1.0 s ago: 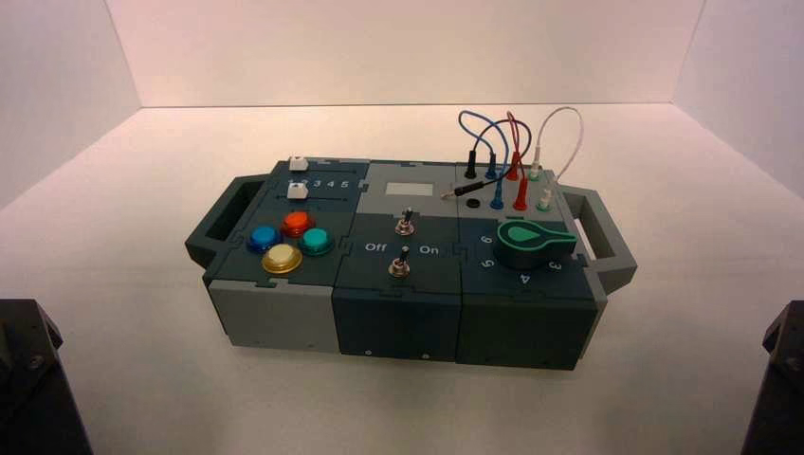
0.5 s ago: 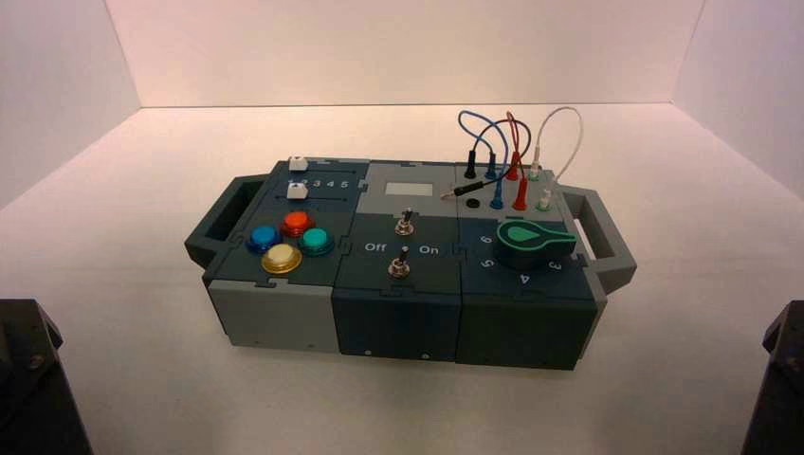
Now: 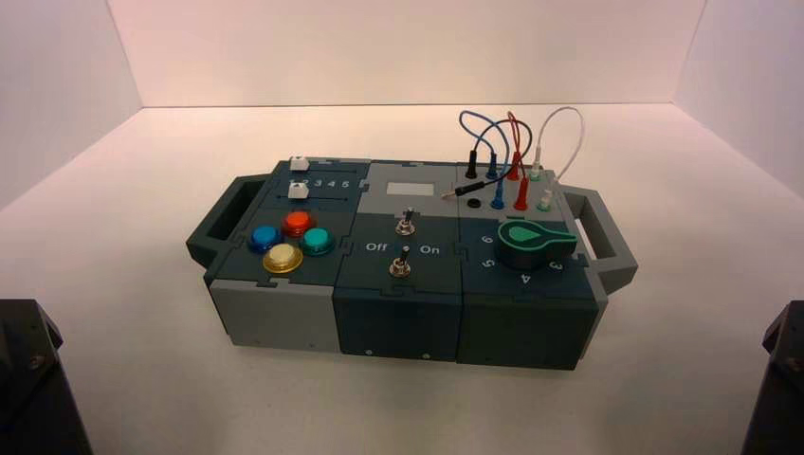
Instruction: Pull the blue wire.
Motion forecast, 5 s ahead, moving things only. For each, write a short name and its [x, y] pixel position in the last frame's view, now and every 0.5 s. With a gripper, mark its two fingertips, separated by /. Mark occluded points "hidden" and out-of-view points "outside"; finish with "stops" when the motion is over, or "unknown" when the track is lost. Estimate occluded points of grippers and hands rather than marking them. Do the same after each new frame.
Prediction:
robot's left gripper: outside [268, 24]/[268, 24] [274, 47]/[274, 47] [287, 66]/[287, 66] [286, 61]/[286, 61] [287, 56]/[287, 56] [290, 45]/[290, 45] [293, 39]/[293, 39] [292, 41]/[292, 41] [292, 42]/[292, 42] [295, 51]/[295, 51]
robot's right gripper: outside [571, 28]/[582, 32] [528, 106]/[584, 128] [481, 185]/[538, 191] [473, 210]/[528, 206] [476, 216]/[527, 205] [478, 202]/[528, 190] [472, 204]/[521, 192] [490, 200]/[503, 196] [480, 148]/[494, 146] [449, 159]/[489, 151]

